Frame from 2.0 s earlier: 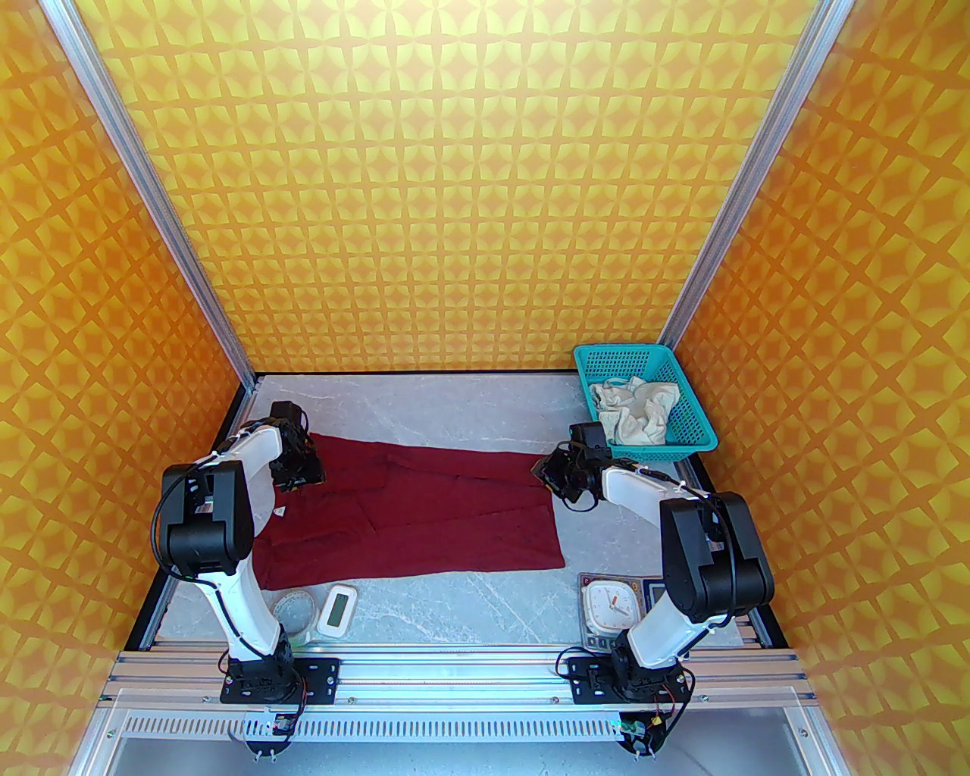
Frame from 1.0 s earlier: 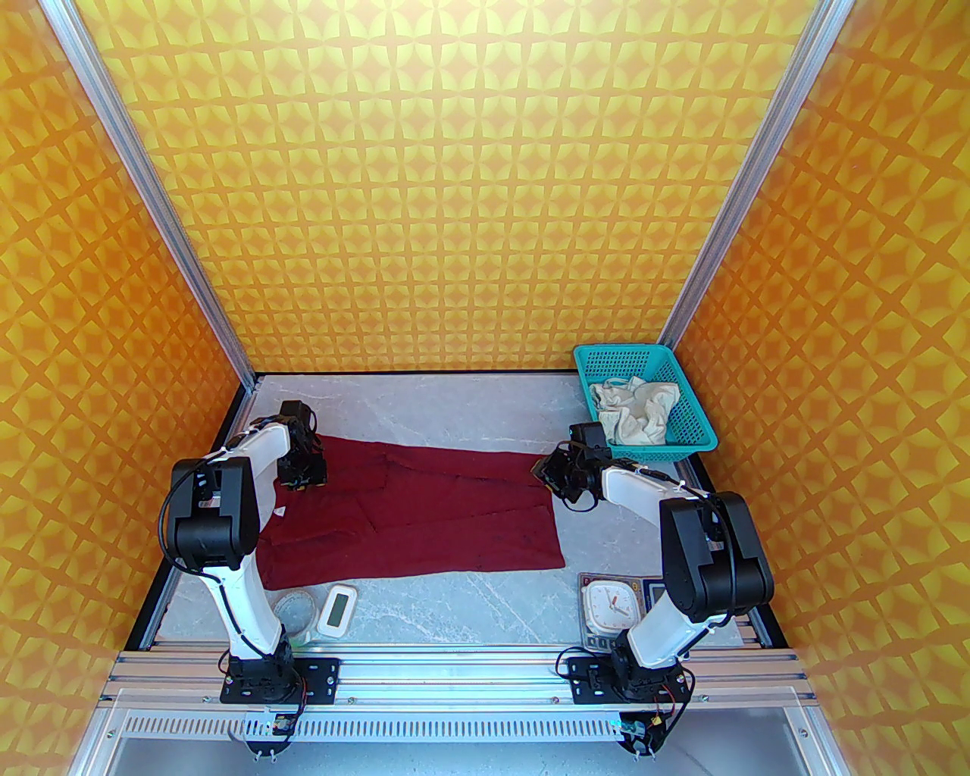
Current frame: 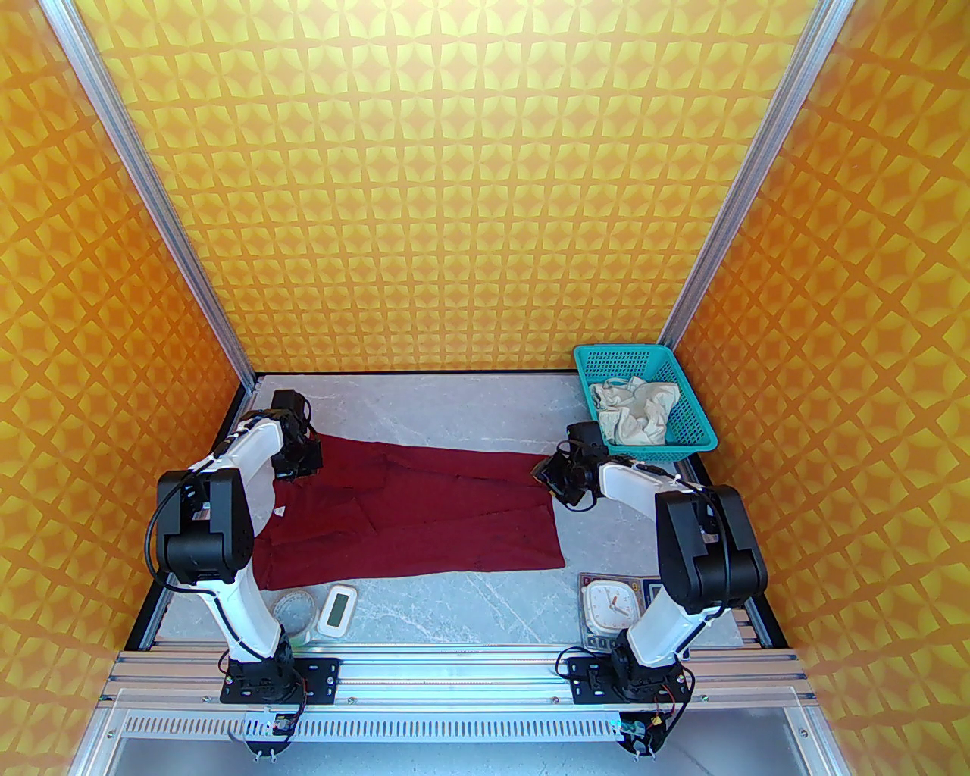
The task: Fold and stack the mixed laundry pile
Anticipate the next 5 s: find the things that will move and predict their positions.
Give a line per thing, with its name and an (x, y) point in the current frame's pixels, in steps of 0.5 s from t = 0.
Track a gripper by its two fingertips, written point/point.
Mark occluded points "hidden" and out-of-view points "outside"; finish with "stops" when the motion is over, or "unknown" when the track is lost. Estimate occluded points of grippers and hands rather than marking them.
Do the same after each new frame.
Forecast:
left gripper: (294, 479)/(300, 477) (291, 473)/(297, 472) (293, 471)/(298, 468) (298, 473)/(300, 468) (303, 468)/(304, 464) (305, 463)/(305, 459) (305, 476)/(306, 471) (307, 490)/(310, 484) (304, 486)/(307, 481) (308, 451)/(311, 447) (313, 419)/(317, 413)
right gripper: (535, 471)/(547, 487) (539, 471)/(544, 478) (540, 461)/(543, 465) (541, 457)/(544, 462) (539, 450)/(542, 455) (538, 446)/(541, 450) (539, 448)/(542, 453) (541, 456)/(544, 461) (522, 463)/(526, 467) (513, 489)/(518, 493) (504, 502)/(509, 507)

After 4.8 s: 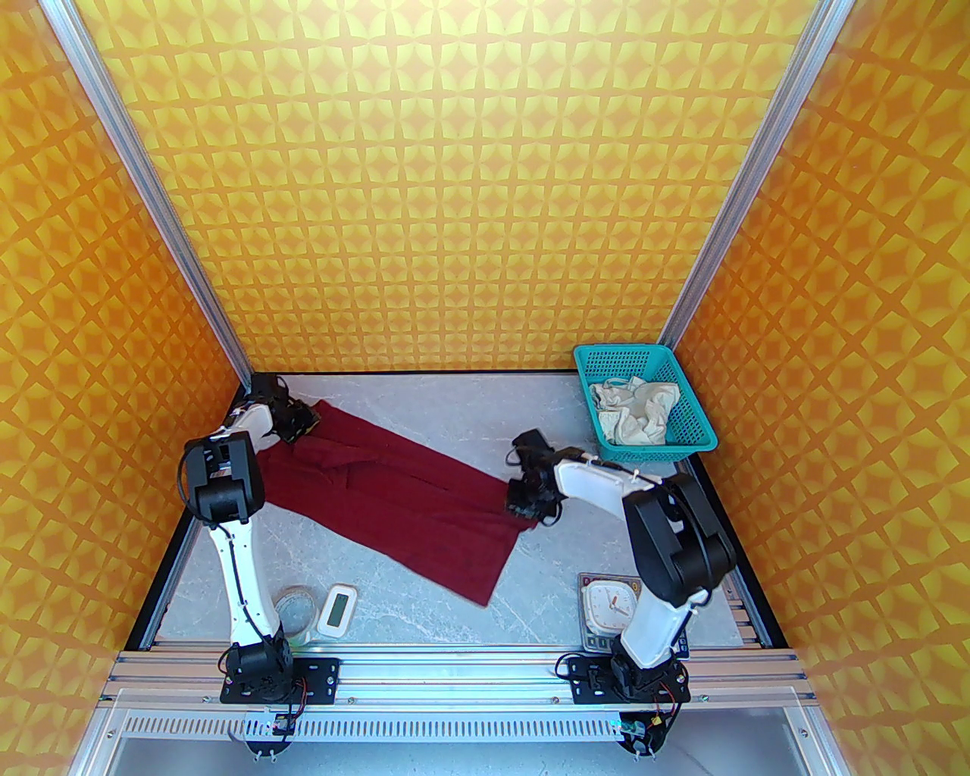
dark red shirt: (394, 496) (393, 498) (400, 510) (413, 515) (428, 515) (436, 511) (436, 508) (436, 509) (436, 512) stops
left gripper: (312, 426)/(315, 421) (315, 409)/(319, 401) (336, 430)/(341, 423) (385, 426)/(389, 420) (437, 409)/(439, 403) (457, 406)/(459, 399) (436, 421)/(438, 411) (398, 457)/(399, 447) (373, 487)/(374, 475) (353, 511)/(355, 499) (362, 513)/(364, 501)
right gripper: (511, 508)/(515, 512) (493, 494)/(499, 500) (490, 525)/(495, 531) (489, 551)/(493, 557) (481, 549)/(484, 555) (466, 532)/(470, 538) (451, 532)/(455, 538) (435, 545)/(440, 552) (424, 574)/(429, 581) (414, 601)/(419, 607) (438, 575)/(443, 584)

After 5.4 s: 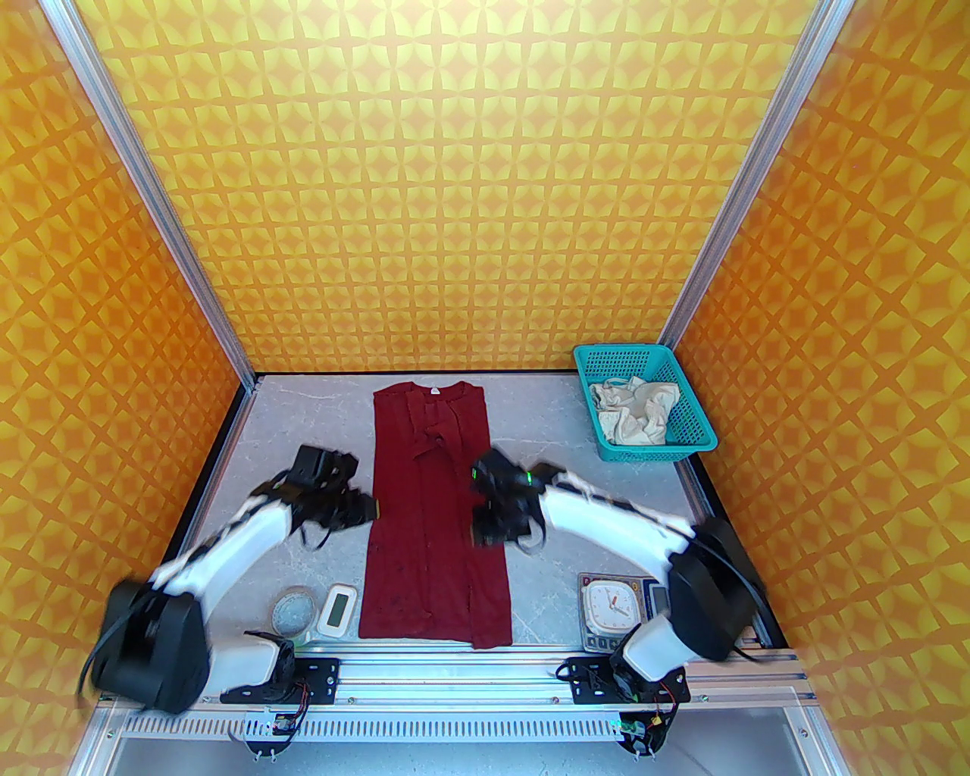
left gripper: (374, 515)/(376, 505) (389, 479)/(390, 472) (396, 474)/(397, 467) (390, 514)/(393, 505) (389, 544)/(393, 533) (390, 567)/(395, 555) (391, 590)/(398, 576) (388, 600)/(394, 590) stops
right gripper: (473, 532)/(477, 544) (470, 461)/(474, 469) (476, 422)/(480, 429) (494, 430)/(501, 440) (503, 470)/(513, 482) (504, 531)/(520, 544) (506, 592)/(526, 607) (498, 610)/(520, 625) (480, 614)/(497, 624) (464, 617)/(478, 626) (458, 614)/(470, 624)

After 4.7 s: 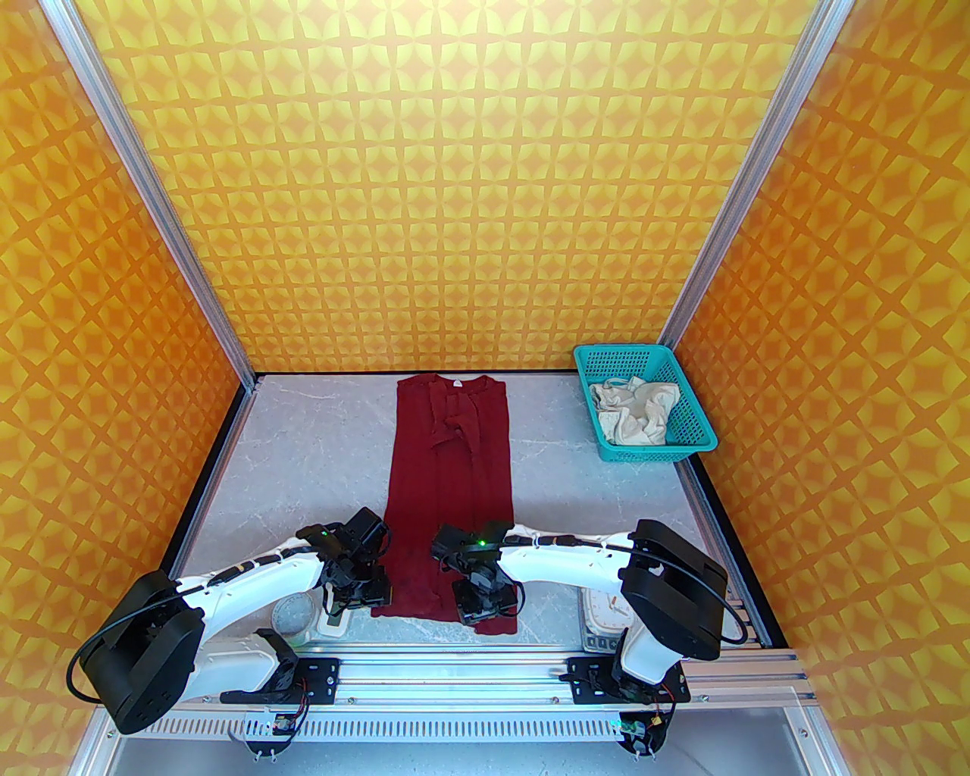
dark red shirt: (449, 506) (449, 506) (448, 506) (447, 506) (447, 506) (447, 506) (447, 506) (447, 503) (449, 476) (450, 447) (451, 443)
left gripper: (386, 602)/(391, 593) (386, 602)/(390, 593) (385, 603)/(388, 594) (384, 603)/(387, 594) (383, 603)/(386, 595) (382, 603)/(385, 596) (379, 598)/(383, 592) (379, 586)/(381, 580) (385, 533)/(385, 527) (391, 447)/(393, 443) (401, 422)/(403, 417)
right gripper: (459, 615)/(473, 624) (458, 614)/(468, 624) (454, 607)/(463, 616) (459, 606)/(468, 614) (468, 608)/(479, 617) (478, 614)/(492, 624) (491, 618)/(498, 627) (493, 604)/(496, 610) (500, 532)/(502, 538) (505, 441)/(508, 446) (505, 426)/(513, 434)

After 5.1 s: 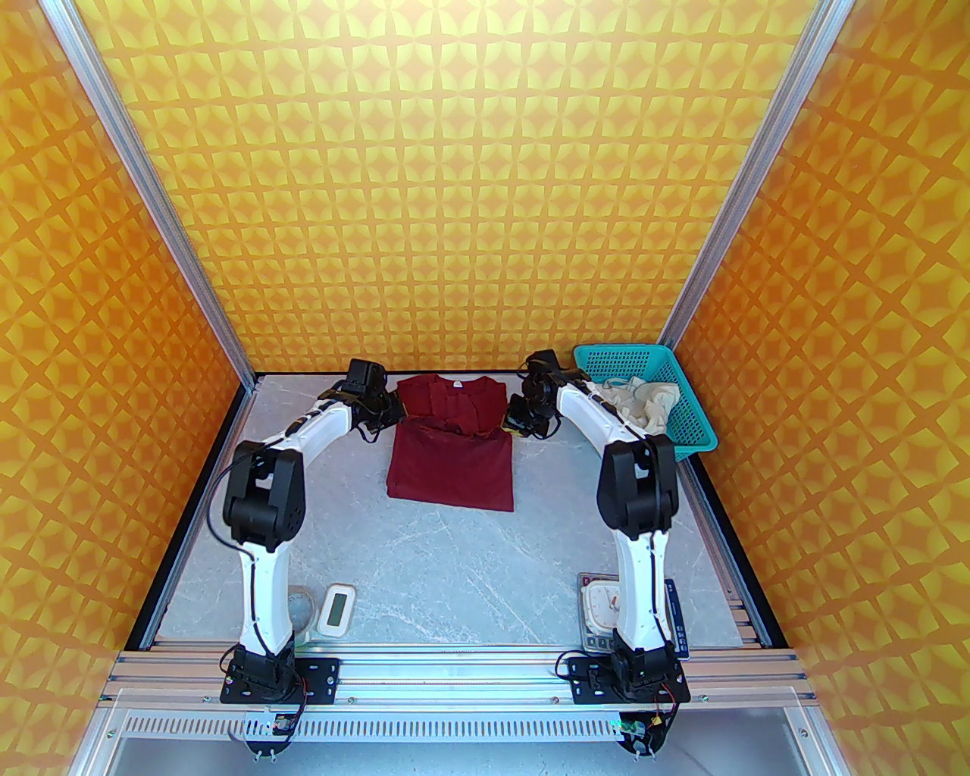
dark red shirt: (452, 443) (452, 443) (452, 443) (452, 443) (452, 443) (452, 445) (454, 446) (452, 454) (447, 467) (444, 461) (440, 443)
left gripper: (403, 417)/(405, 412) (400, 421)/(406, 409) (394, 483)/(399, 468) (396, 492)/(404, 477) (394, 502)/(402, 488) (395, 505)/(400, 494) (404, 498)/(407, 491) (404, 506)/(406, 500) (398, 522)/(400, 516) (392, 498)/(394, 493) (387, 447)/(389, 442)
right gripper: (505, 423)/(514, 432) (499, 411)/(517, 429) (506, 488)/(535, 508) (506, 495)/(529, 514) (507, 499)/(524, 515) (508, 503)/(521, 515) (508, 506)/(521, 517) (512, 510)/(525, 521) (520, 515)/(530, 524) (513, 483)/(521, 492) (495, 428)/(503, 437)

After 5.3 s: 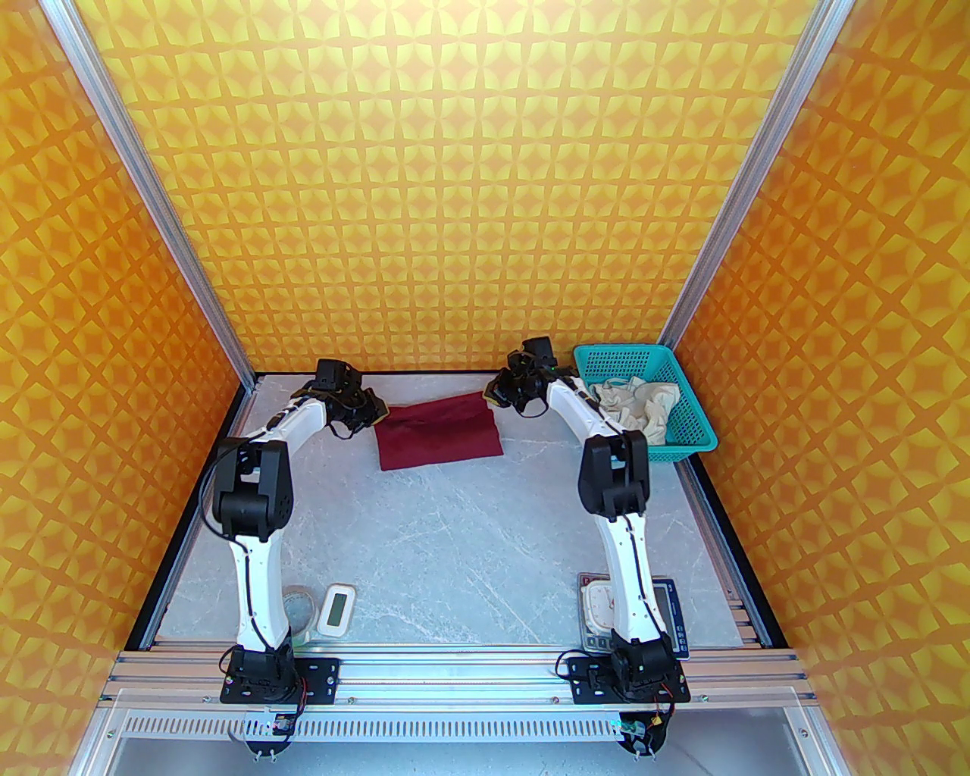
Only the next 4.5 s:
left gripper: (383, 417)/(386, 412) (366, 413)/(377, 396) (375, 410)/(386, 396) (373, 408)/(383, 396) (358, 419)/(368, 404) (349, 436)/(361, 416) (350, 452)/(367, 423) (363, 460)/(378, 426) (374, 457)/(386, 420) (381, 447)/(387, 421)
right gripper: (485, 394)/(493, 403) (481, 387)/(492, 403) (470, 395)/(482, 409) (471, 412)/(480, 422) (438, 435)/(448, 444) (398, 450)/(410, 463) (387, 453)/(399, 466) (391, 446)/(405, 456) (394, 442)/(409, 451) (399, 450)/(413, 458)

